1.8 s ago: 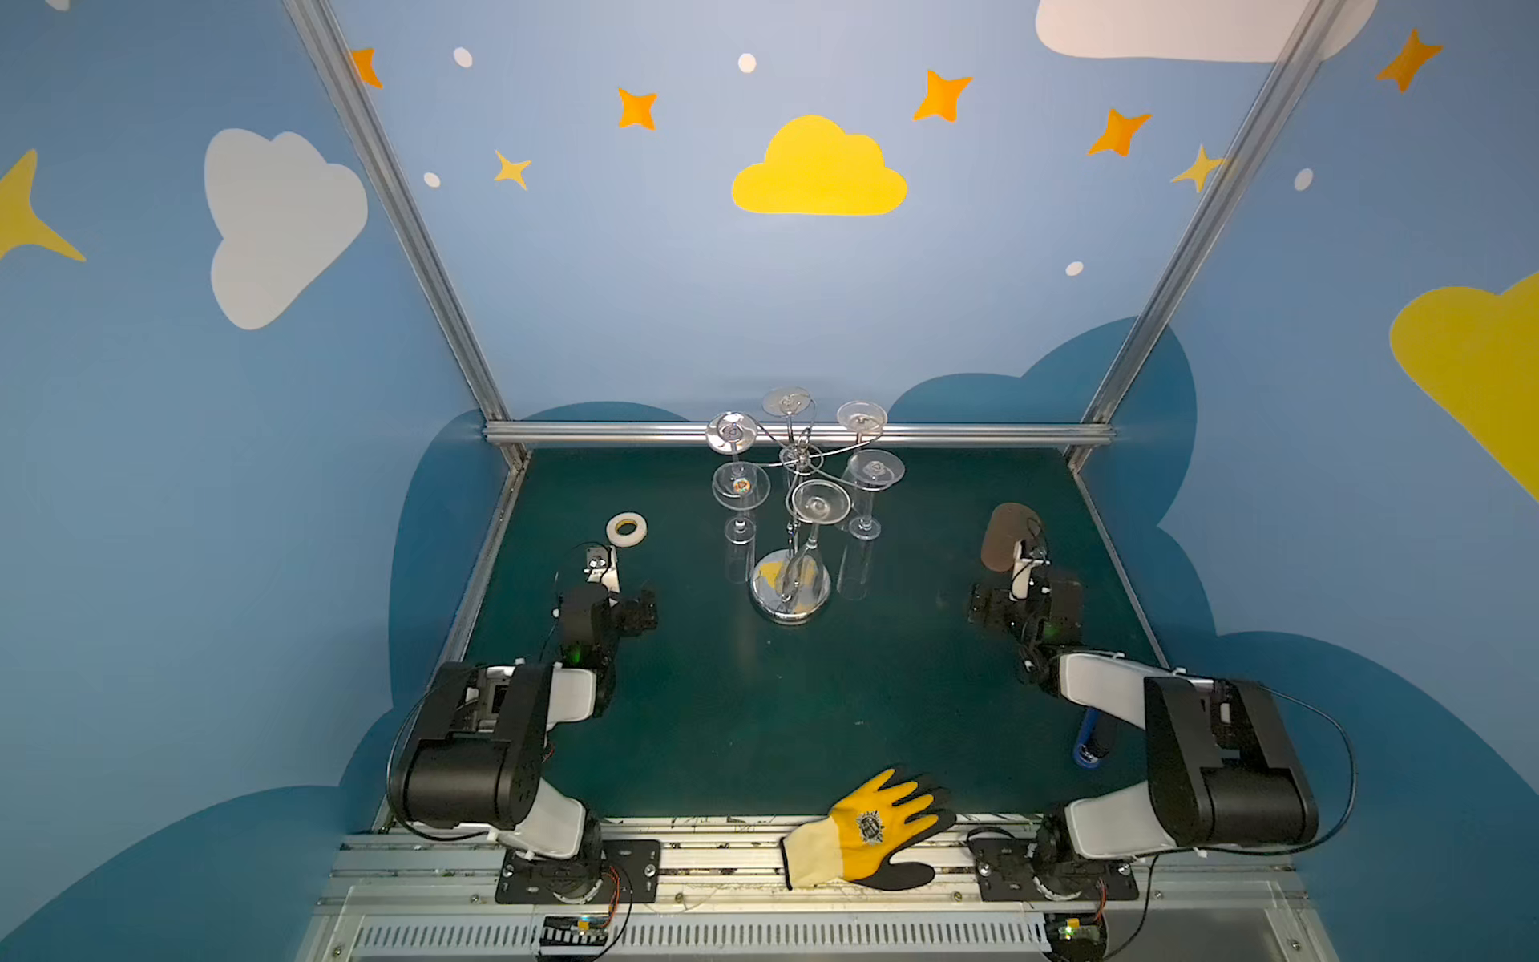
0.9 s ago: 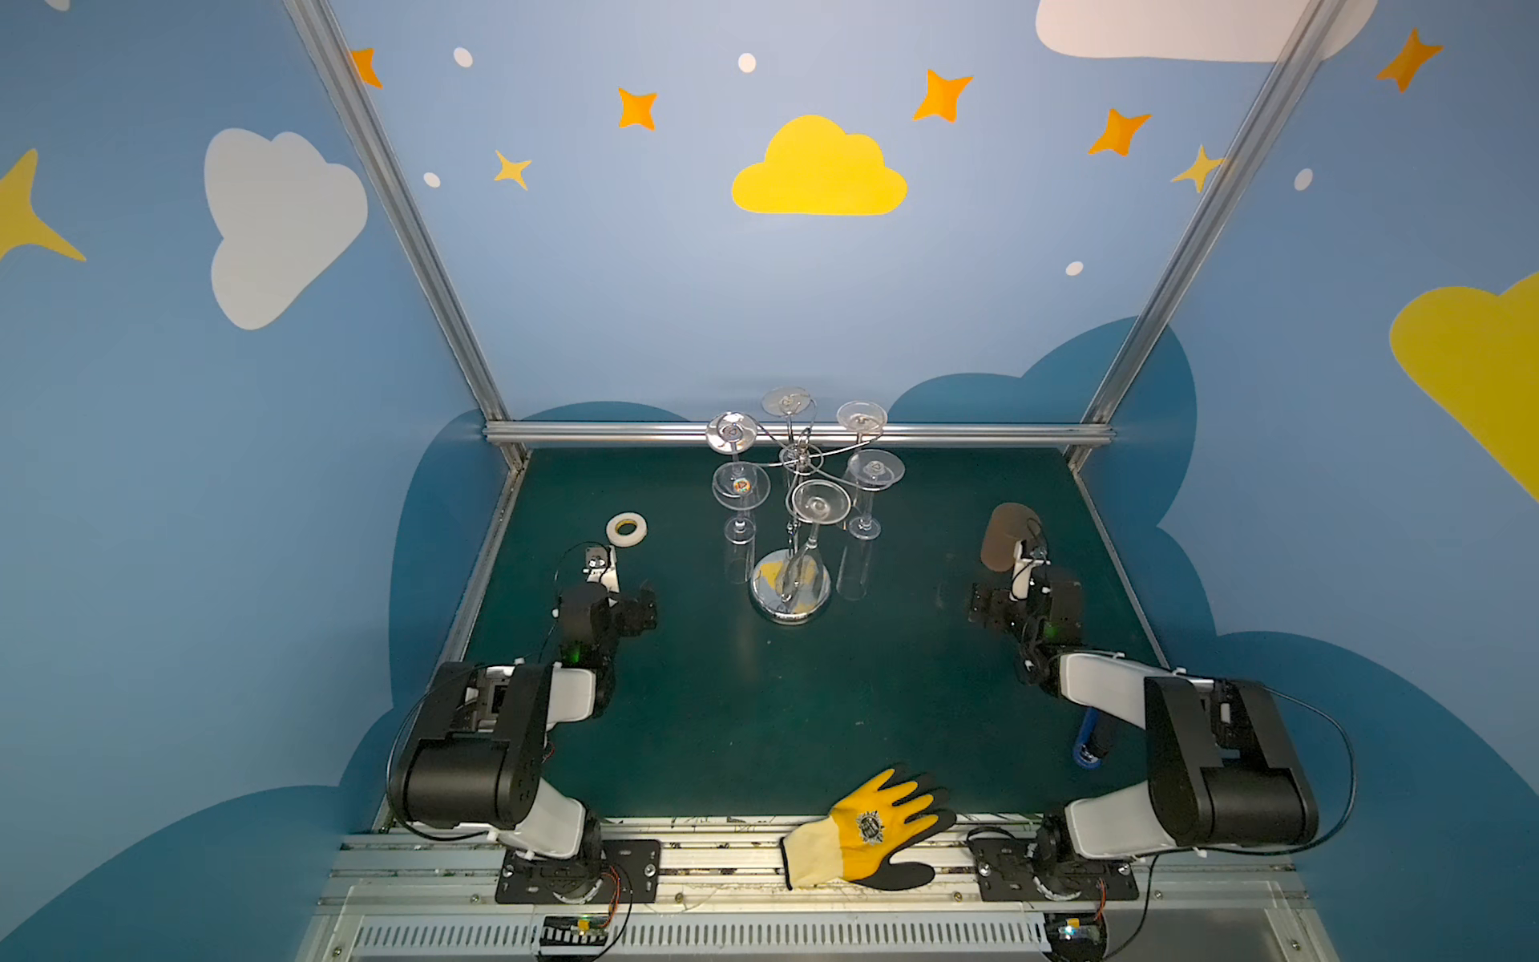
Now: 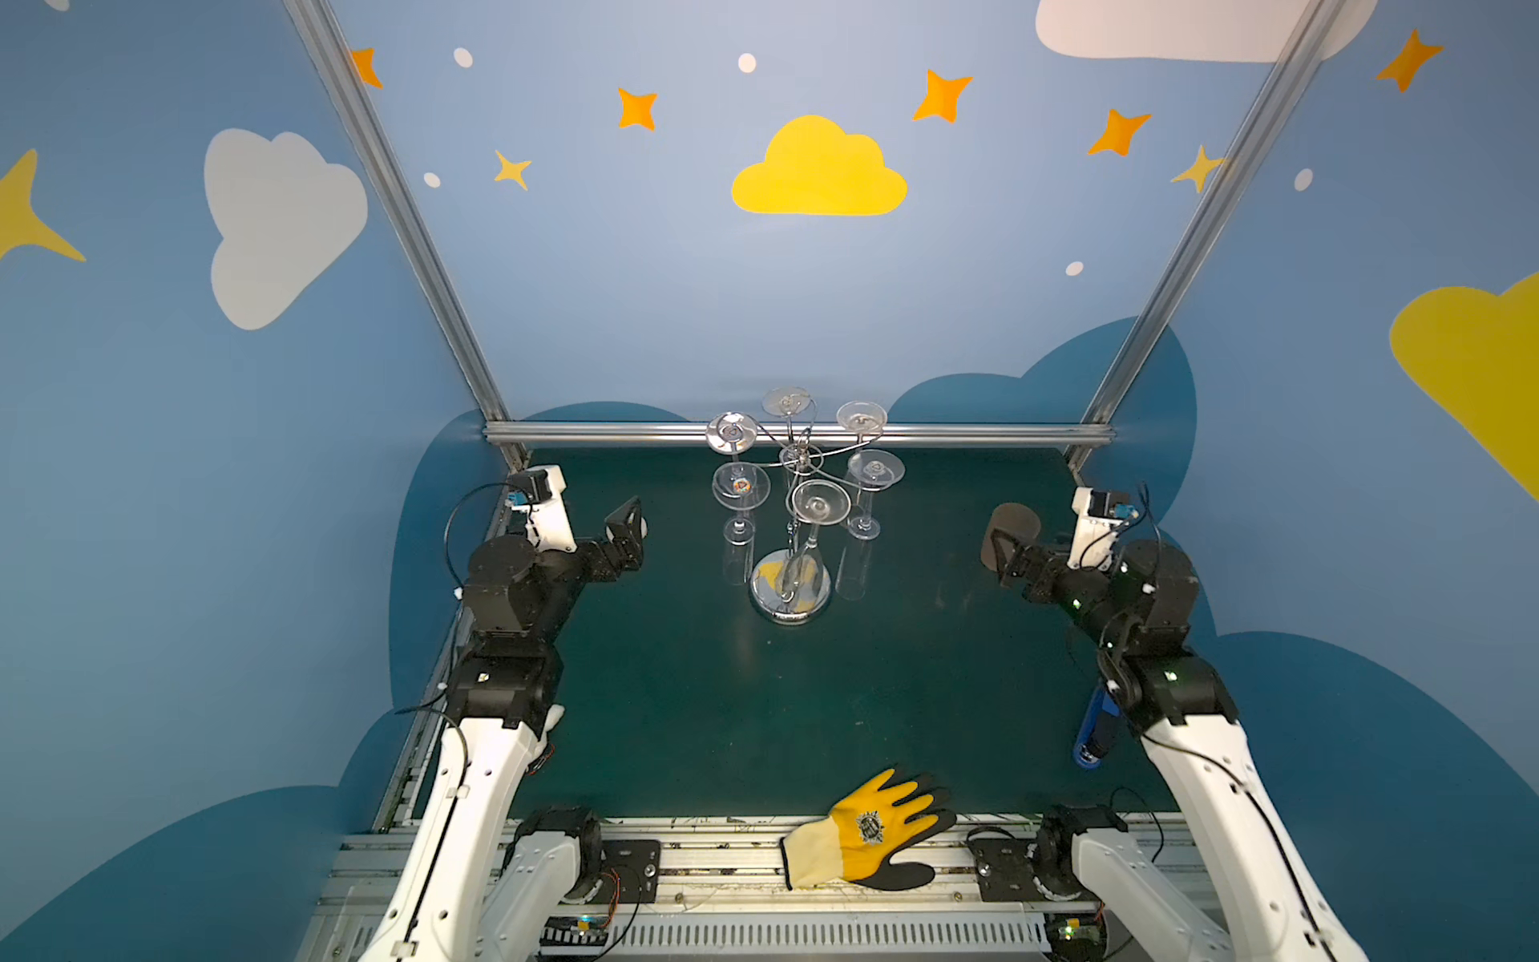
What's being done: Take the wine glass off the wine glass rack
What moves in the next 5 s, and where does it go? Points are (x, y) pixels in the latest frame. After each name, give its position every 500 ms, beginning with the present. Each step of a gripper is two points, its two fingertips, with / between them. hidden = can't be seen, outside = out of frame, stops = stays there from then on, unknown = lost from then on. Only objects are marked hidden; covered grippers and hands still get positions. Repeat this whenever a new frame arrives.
clear champagne flute: (738, 527) (738, 527) (738, 527) (738, 527) (738, 527) (737, 525) (734, 521) (732, 514) (731, 501) (718, 494) (718, 487)
left gripper: (637, 498)/(642, 527) (687, 494)/(679, 530) (736, 491)/(717, 534) (736, 489)/(722, 517) (733, 494)/(726, 507) (732, 493)/(727, 500) (728, 488)/(725, 495) (724, 480)/(722, 487) (726, 465)/(723, 472) (713, 460)/(710, 467) (717, 450)/(715, 457)
right gripper: (993, 529)/(1000, 568) (982, 542)/(996, 578) (971, 556)/(991, 589) (971, 555)/(991, 588) (973, 554)/(992, 588) stops

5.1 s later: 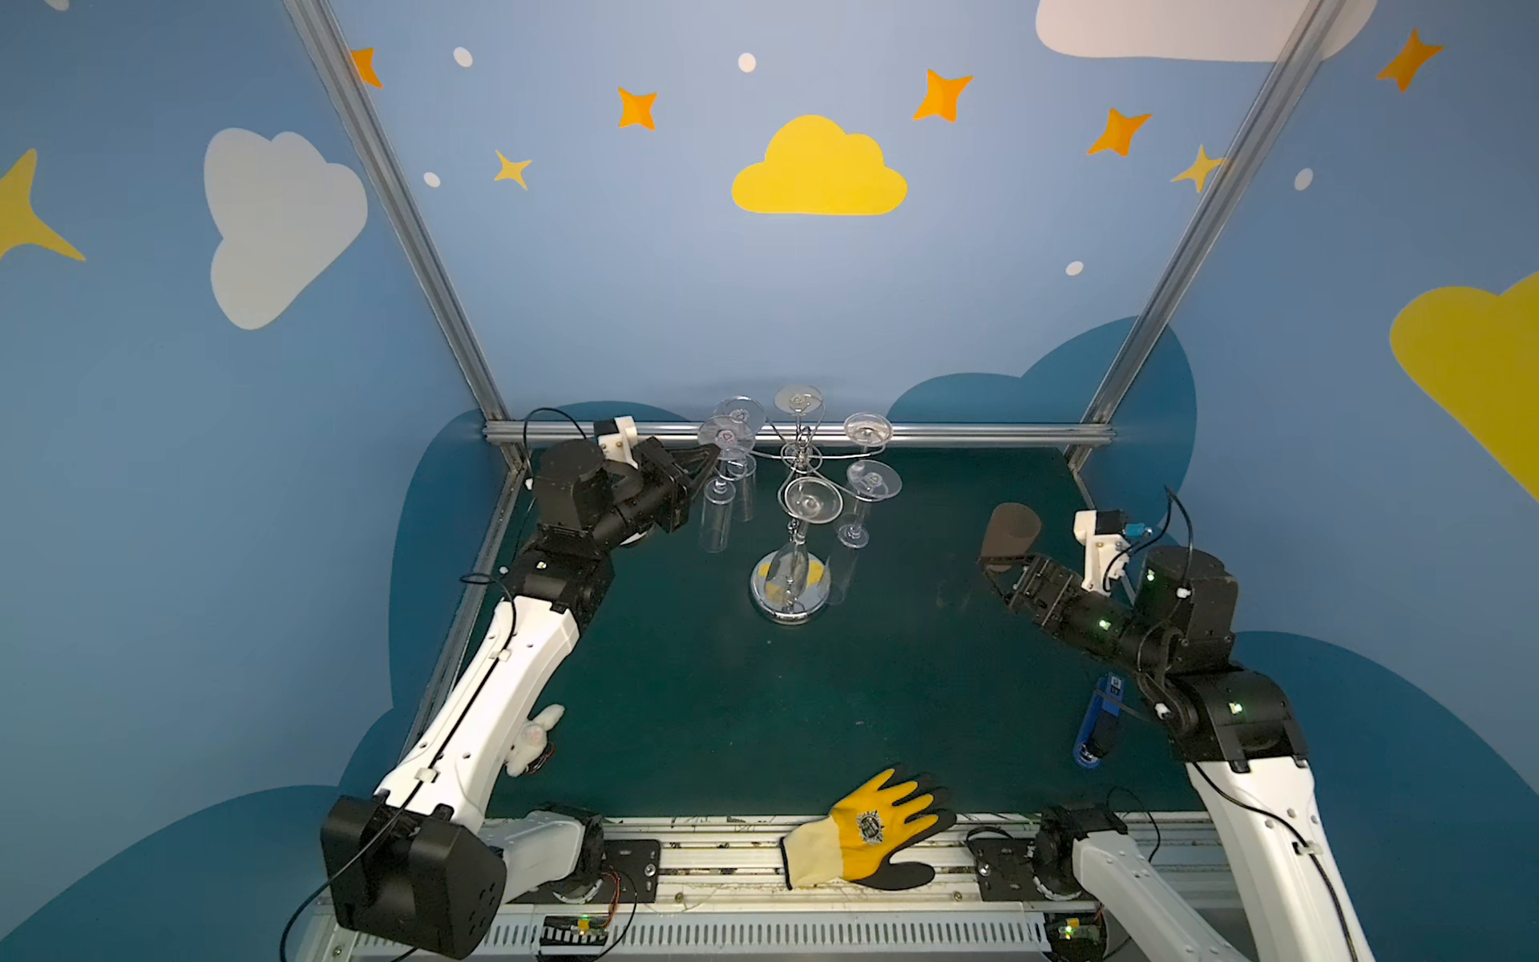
clear champagne flute: (719, 486) (747, 492) (744, 525) (690, 539) (643, 454) (746, 417) (797, 429) (793, 432) (792, 434) (831, 433) (816, 464)
left gripper: (719, 447)/(717, 455) (744, 456)/(742, 464) (743, 493)/(741, 500) (707, 524)/(705, 531) (699, 507)/(702, 514) (796, 532)/(801, 536) (802, 548)/(811, 556) (787, 533)/(815, 558) (767, 511)/(819, 563) (752, 437)/(808, 494) (787, 429)/(825, 476)
right gripper: (984, 560)/(1000, 594) (984, 561)/(1001, 595) (986, 561)/(1003, 595) (981, 540)/(998, 571) (940, 481)/(947, 505) (854, 466)/(847, 490) (822, 483)/(811, 507) (810, 491)/(804, 507) (803, 499)/(801, 509) (832, 508)/(828, 518) (818, 537)/(813, 544)

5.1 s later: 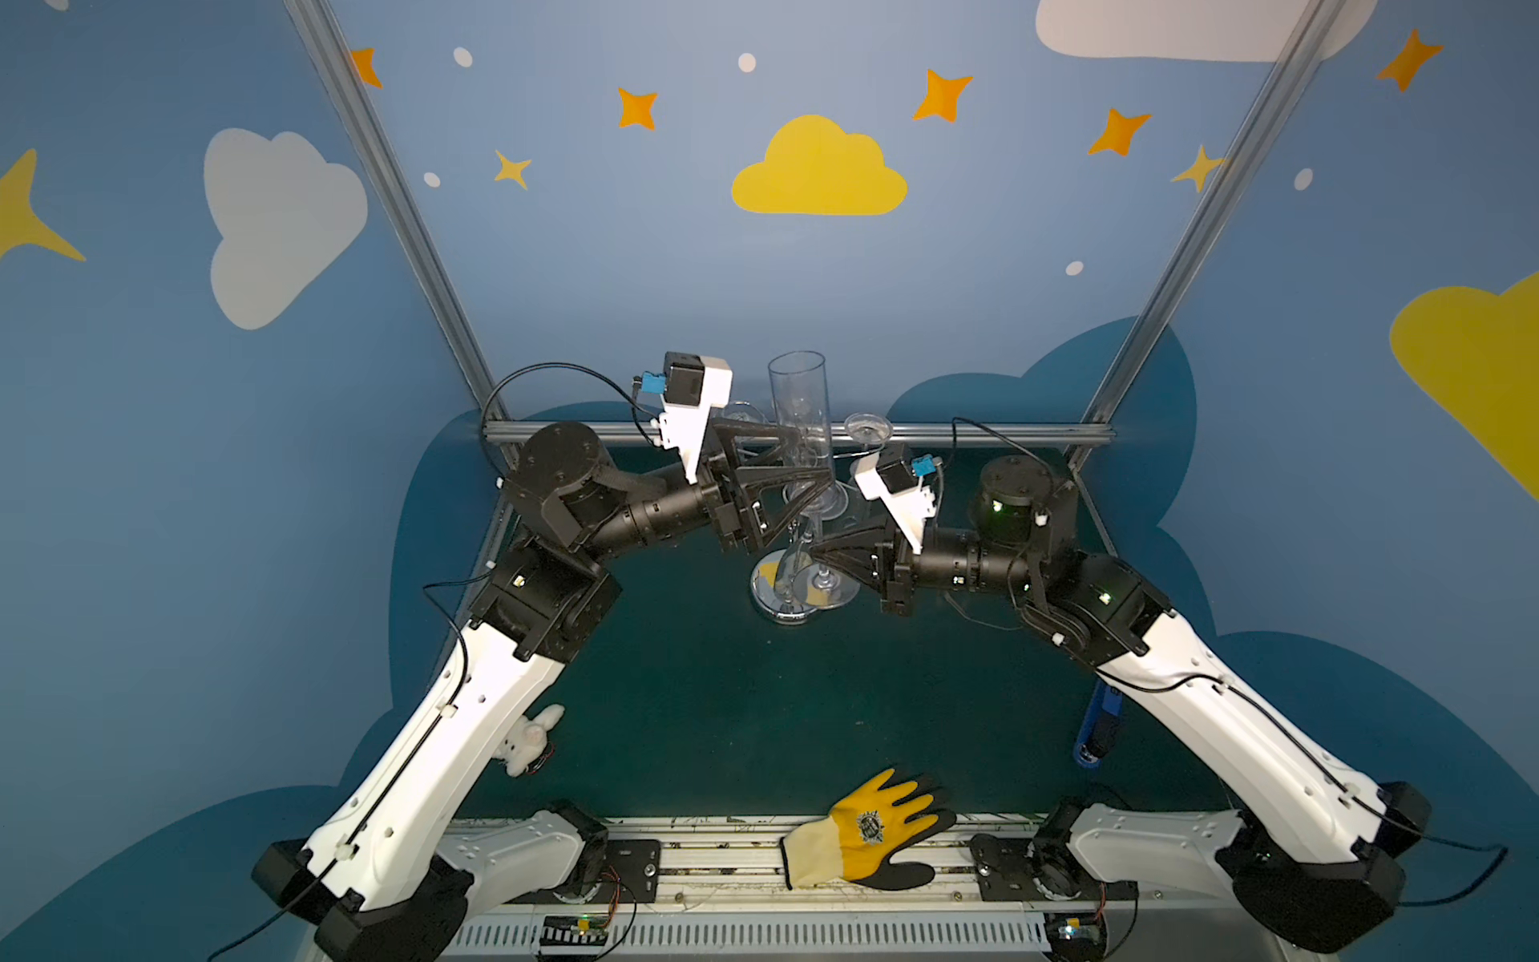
clear champagne flute: (810, 471) (797, 490) (788, 503) (761, 526) (693, 560) (657, 544) (673, 498) (685, 483) stops
left gripper: (796, 430)/(830, 476) (805, 437)/(828, 466) (808, 442)/(824, 460) (783, 469)/(797, 482) (702, 515)/(726, 521) (645, 507)/(678, 505) (659, 462)/(685, 459) (671, 457)/(700, 457) (671, 457)/(700, 459) (659, 459)/(714, 469) (630, 464)/(690, 476)
right gripper: (813, 544)/(808, 551) (801, 561)/(796, 570) (794, 569)/(789, 581) (817, 545)/(796, 597) (899, 525)/(860, 588) (969, 536)/(911, 584) (996, 548)/(933, 570) (1015, 529)/(955, 541) (1017, 527)/(959, 536) stops

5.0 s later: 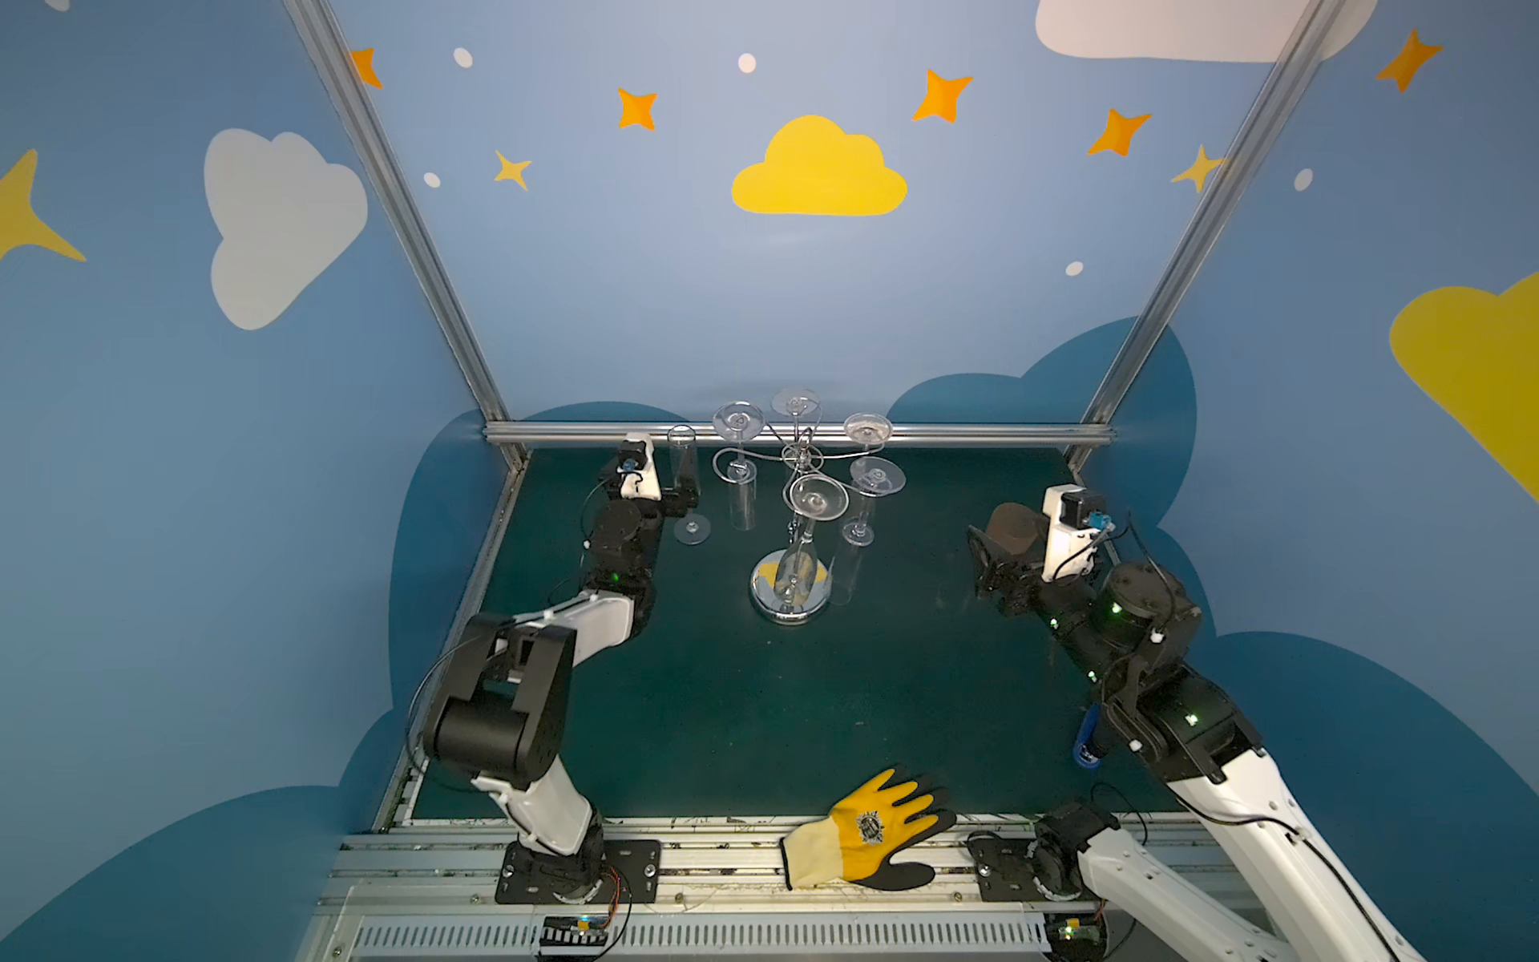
left gripper: (630, 464)/(690, 476) (601, 471)/(664, 467) (637, 512)/(688, 505) (657, 462)/(688, 464) (717, 428)/(707, 462) (733, 418)/(724, 445) (733, 426)/(729, 435) (731, 428)/(729, 435) (733, 426)/(731, 433) (727, 423)/(725, 430) (721, 421)/(719, 428)
right gripper: (1010, 524)/(967, 527) (996, 536)/(967, 539) (969, 577)/(943, 548) (969, 604)/(943, 556) (976, 616)/(950, 560) (979, 620)/(952, 563) (981, 623)/(957, 565) stops

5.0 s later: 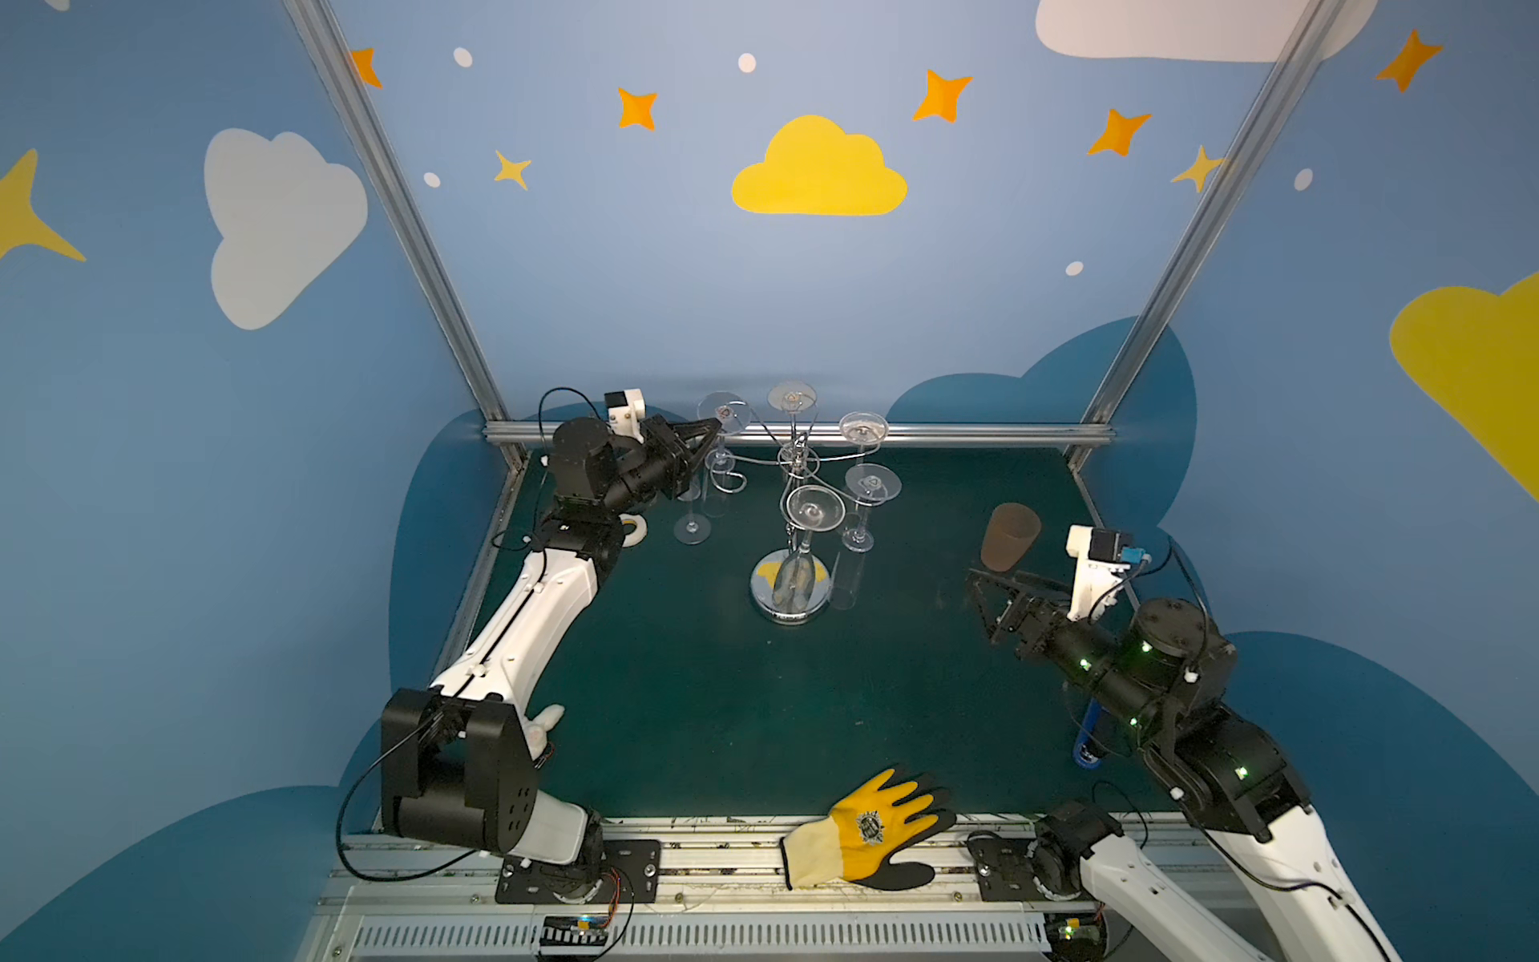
clear champagne flute: (721, 447) (721, 428) (729, 440) (745, 436) (744, 448) (730, 466) (682, 485) (630, 490) (678, 441) (739, 406) (839, 427)
left gripper: (721, 421)/(719, 428) (721, 397)/(719, 404) (731, 402)/(729, 409) (748, 403)/(745, 410) (744, 418)/(742, 425) (730, 434)/(727, 442) (682, 455)/(680, 462) (645, 476)/(643, 483) (718, 485)/(720, 491) (790, 505)/(795, 509) (849, 552)/(854, 557)
right gripper: (991, 630)/(969, 568) (991, 630)/(969, 568) (991, 630)/(969, 568) (991, 630)/(969, 568) (994, 634)/(973, 569) (993, 637)/(971, 575) (989, 636)/(968, 574) (979, 615)/(956, 565) (956, 539)/(927, 531) (934, 483)/(900, 509) (914, 501)/(881, 534)

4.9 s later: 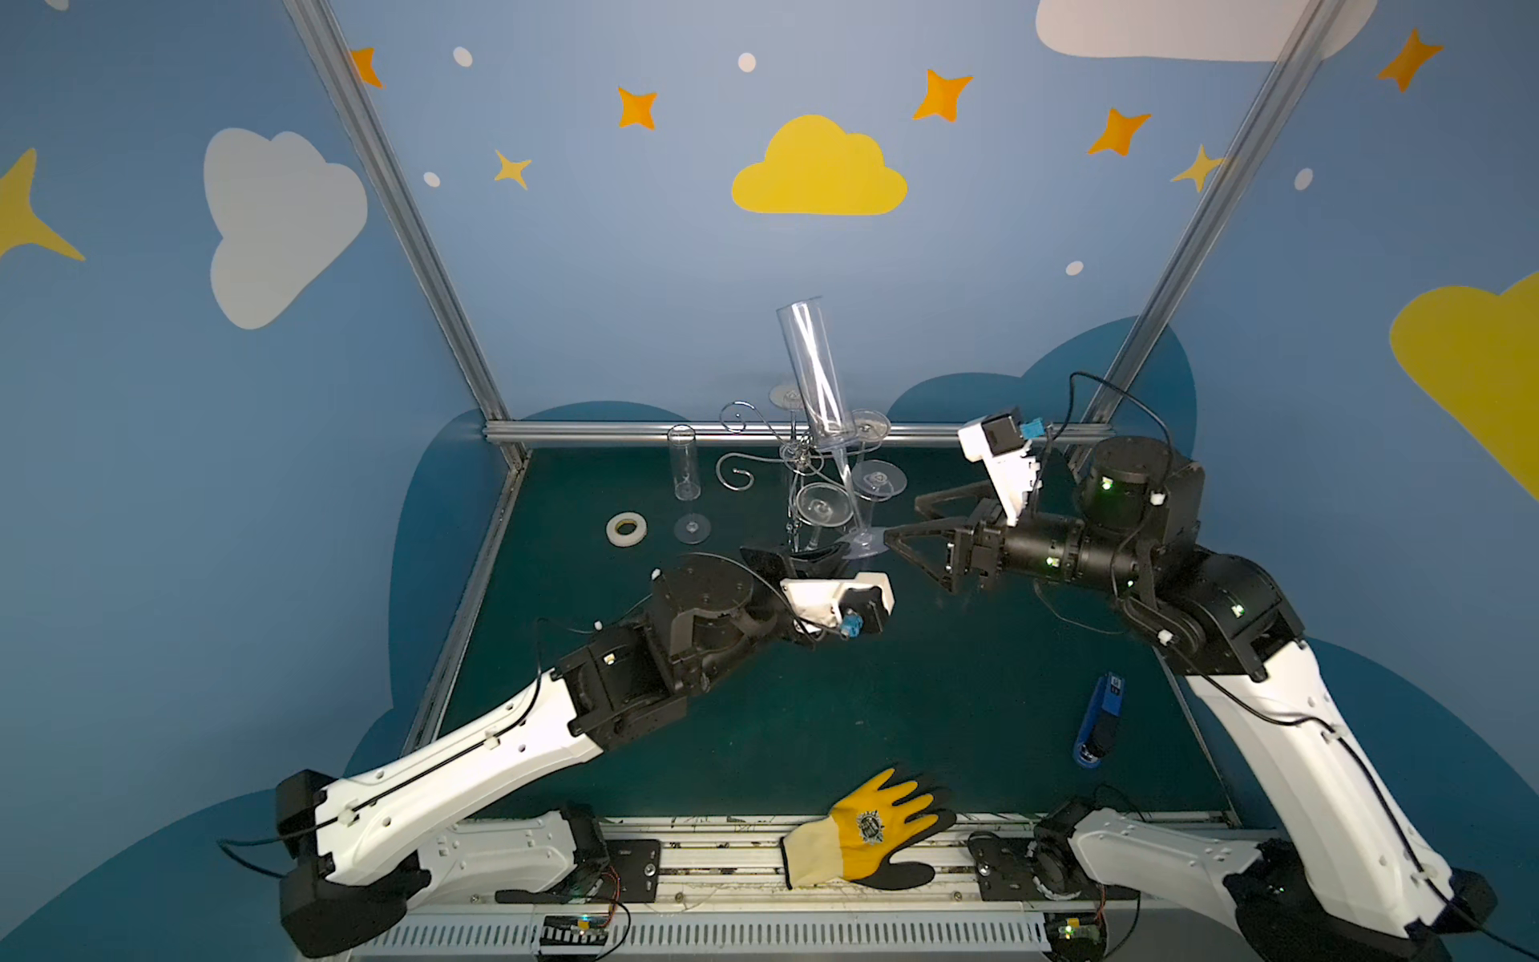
clear champagne flute: (827, 423) (887, 443) (891, 441) (891, 445) (885, 466) (867, 493) (840, 518) (820, 539) (818, 541) (774, 563) (707, 584)
left gripper: (844, 551)/(849, 556) (868, 556)/(873, 563) (872, 554)/(877, 561) (868, 545)/(879, 562) (791, 476)/(834, 522) (785, 452)/(829, 506) (822, 467)/(854, 510) (832, 476)/(856, 500) (834, 481)/(854, 495) (784, 509)/(806, 521) (705, 539)/(731, 544)
right gripper: (916, 500)/(882, 534) (907, 505)/(875, 536) (889, 511)/(873, 527) (882, 515)/(871, 526) (877, 533)/(869, 541) (859, 558)/(852, 565) (836, 582)/(830, 589) (820, 599)/(813, 609) (820, 599)/(810, 611) (860, 561)/(832, 607) (935, 541)/(892, 592)

